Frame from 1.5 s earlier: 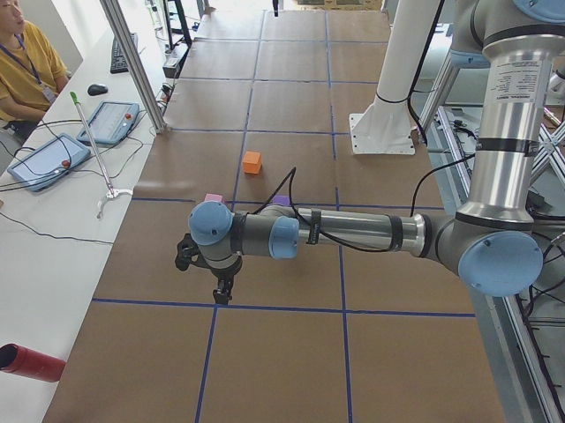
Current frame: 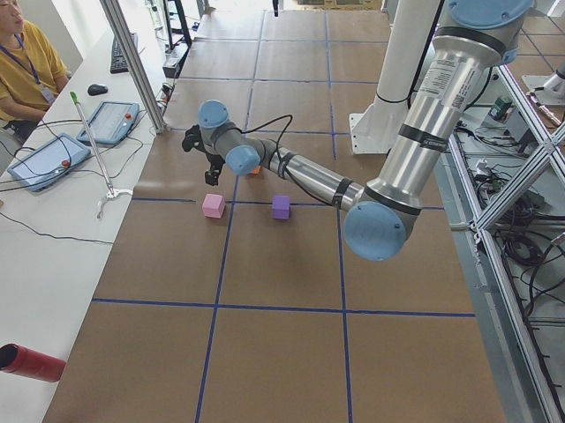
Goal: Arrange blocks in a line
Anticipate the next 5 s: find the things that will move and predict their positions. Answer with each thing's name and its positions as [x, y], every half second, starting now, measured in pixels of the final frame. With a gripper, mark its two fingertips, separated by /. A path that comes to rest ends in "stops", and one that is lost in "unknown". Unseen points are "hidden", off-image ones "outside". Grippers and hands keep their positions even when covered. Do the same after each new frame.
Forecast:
orange block: [252, 162] [252, 162] [252, 162] [252, 162] [250, 172] [248, 183] [247, 191] [248, 198] [248, 206] hidden hidden
left gripper: [210, 185]/[215, 182] [230, 163]/[233, 159] [240, 166]/[243, 159] [249, 170]/[252, 161] [247, 181]/[249, 172] [245, 191]/[247, 182] [242, 198]/[245, 190] [239, 202]/[242, 194] [236, 206]/[239, 199] [229, 233]/[232, 226] [219, 275]/[223, 268]

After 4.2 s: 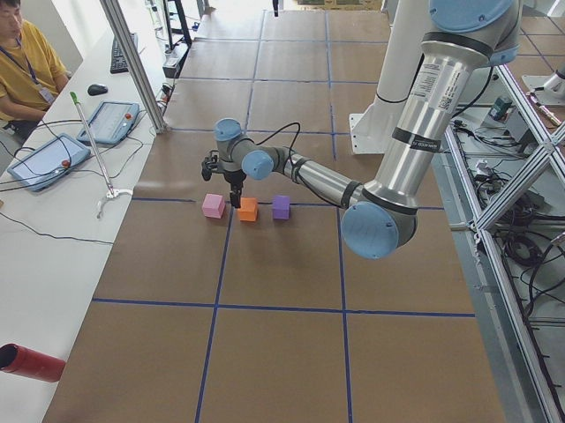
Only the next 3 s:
left gripper: [235, 208]/[237, 201] [225, 250]/[228, 243] [216, 290]/[220, 283] [217, 304]/[221, 297] [217, 311]/[221, 304] stops

